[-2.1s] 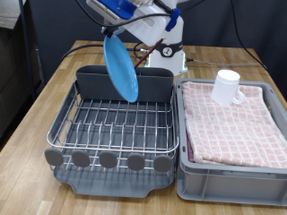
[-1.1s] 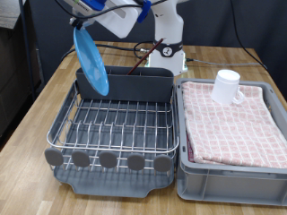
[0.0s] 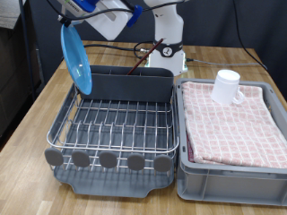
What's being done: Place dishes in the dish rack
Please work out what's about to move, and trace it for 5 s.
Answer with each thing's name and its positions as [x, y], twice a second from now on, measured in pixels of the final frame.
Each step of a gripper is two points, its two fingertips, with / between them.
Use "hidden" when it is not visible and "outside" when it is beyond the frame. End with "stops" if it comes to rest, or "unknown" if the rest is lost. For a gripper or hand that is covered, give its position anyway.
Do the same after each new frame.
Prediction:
blue plate: [76, 59] [70, 54] [65, 58] [68, 71] [75, 85] [79, 93] [82, 99] [84, 103] [85, 106] [85, 109] [86, 112]
gripper: [62, 25]/[62, 25] [56, 17]/[56, 18] [52, 21]/[52, 22] [57, 37]/[57, 37] [66, 54]/[66, 54] [70, 63]/[70, 63] [73, 70]/[74, 70] [74, 74]/[74, 74] [74, 78]/[75, 78] [70, 75]/[85, 86] [68, 66]/[98, 80]

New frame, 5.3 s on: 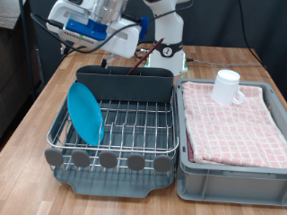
gripper: [67, 56]/[100, 67] [73, 31]/[108, 39] [94, 39]/[128, 44] [138, 48]/[172, 52] [176, 49]/[208, 49] [189, 45]/[219, 45] [215, 38]/[243, 37] [234, 37]/[259, 36] [239, 43]/[263, 39] [241, 66]/[262, 61] [243, 70]/[263, 64]

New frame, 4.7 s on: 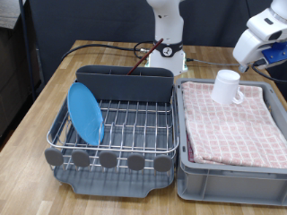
white mug: [226, 87] [226, 87] [226, 87] [226, 87] [226, 87] [226, 87] [226, 87] [226, 87] [227, 86] [227, 81] [229, 71]
gripper: [243, 70]/[264, 63] [245, 72]/[264, 66] [250, 77]/[267, 71] [248, 85]/[264, 78] [245, 92]/[260, 84] [240, 96]/[254, 87] [236, 98]/[249, 89] [235, 97]/[244, 91] [238, 94]/[239, 94] [238, 88]/[240, 88] [240, 77]/[242, 76]

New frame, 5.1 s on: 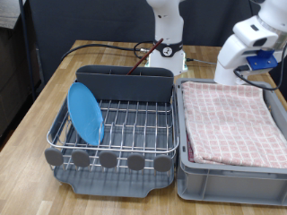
white mug: [229, 69] [223, 66] [199, 74] [177, 83] [174, 90] [184, 93] [184, 100] [181, 109] [179, 118] [171, 132] [165, 143]
gripper: [239, 75]/[241, 75] [232, 73]/[234, 73] [207, 80]/[210, 80] [183, 88]/[186, 88] [179, 96]/[182, 96] [192, 97]/[195, 97] [193, 98]/[196, 99] [192, 107]/[195, 108] [188, 121]/[191, 122] [178, 137]/[181, 138] [170, 147]/[173, 147]

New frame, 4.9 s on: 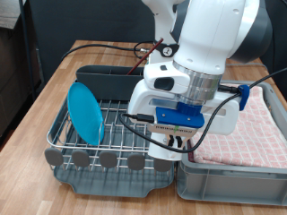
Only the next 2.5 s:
white mug: [166, 141] [163, 150] [163, 160] [163, 171] [164, 173] [164, 173]
gripper: [171, 145]/[175, 145] [166, 154]/[169, 155] [161, 164]/[165, 164] [157, 167]/[167, 168] [154, 160]/[179, 162] [151, 150]/[189, 152]

